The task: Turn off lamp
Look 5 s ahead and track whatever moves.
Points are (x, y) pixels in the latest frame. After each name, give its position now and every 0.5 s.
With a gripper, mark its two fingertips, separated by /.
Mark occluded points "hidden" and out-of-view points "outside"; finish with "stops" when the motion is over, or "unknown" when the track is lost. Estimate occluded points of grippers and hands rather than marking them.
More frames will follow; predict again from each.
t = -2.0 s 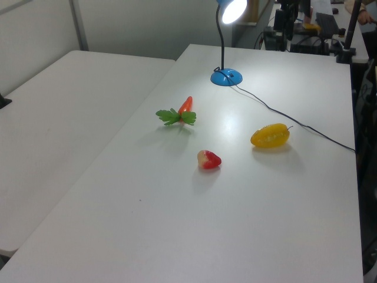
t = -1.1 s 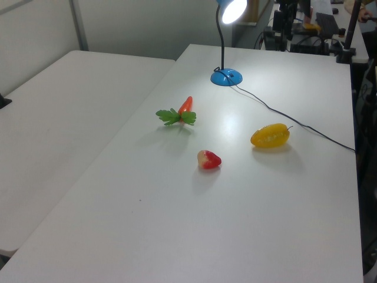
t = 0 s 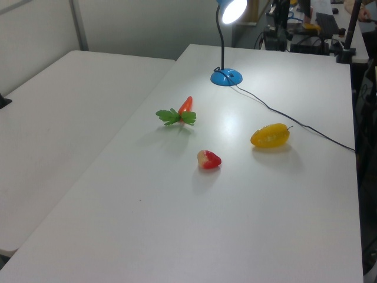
gripper: (274, 37)/(274, 37) (266, 31)/(266, 31) (263, 29)/(263, 29) (255, 36)/(254, 36) (248, 39)/(248, 39) (245, 51)/(245, 51) (239, 61)/(238, 61) (234, 68)/(234, 68) (233, 72)/(233, 72) stops

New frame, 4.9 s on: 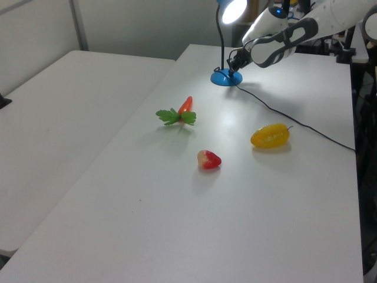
gripper: (231, 73)/(231, 74) (231, 74)/(231, 74) (233, 68)/(233, 68) (239, 58)/(239, 58) (251, 49)/(251, 49) (254, 50)/(254, 50) (266, 46)/(265, 47) (278, 38)/(271, 44) (284, 37)/(276, 45) (284, 37)/(276, 45) (280, 46)/(274, 54)

